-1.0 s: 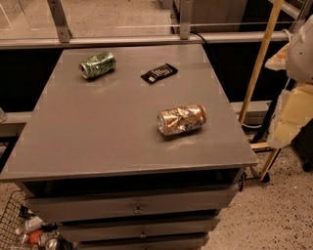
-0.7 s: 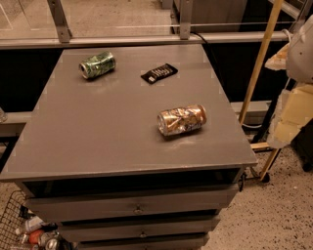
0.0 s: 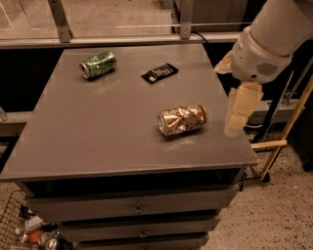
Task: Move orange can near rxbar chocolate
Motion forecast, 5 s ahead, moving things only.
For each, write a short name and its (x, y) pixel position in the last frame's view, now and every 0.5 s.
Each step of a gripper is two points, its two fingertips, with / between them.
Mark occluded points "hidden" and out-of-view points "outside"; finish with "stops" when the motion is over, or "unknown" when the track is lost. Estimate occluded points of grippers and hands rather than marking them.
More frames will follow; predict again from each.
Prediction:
orange can: (182, 120) (182, 120) (182, 120) (182, 120) (181, 119) (184, 111) (190, 87) (191, 83) (197, 69) (194, 70) (190, 71)
robot gripper: (231, 134)/(216, 70) (217, 137)/(203, 82) (203, 140)/(190, 93) (193, 140)/(183, 103) (192, 135)/(186, 110) (194, 127)/(190, 103) (200, 104)/(196, 79) (200, 99)/(197, 75) (203, 85)/(201, 65) (200, 85)/(198, 65) (197, 85)/(195, 66)

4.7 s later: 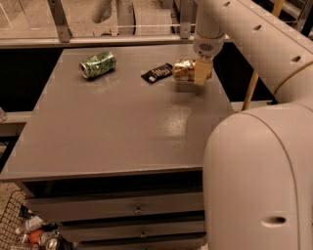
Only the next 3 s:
orange can: (193, 70) (189, 71) (185, 72) (182, 73) (181, 72) (182, 72) (184, 71)
robot gripper: (199, 84)/(197, 65) (196, 85)/(194, 66) (192, 86)/(191, 67) (189, 86)/(188, 68) (188, 86)/(187, 68) (187, 88)/(186, 66) (185, 94)/(185, 60)

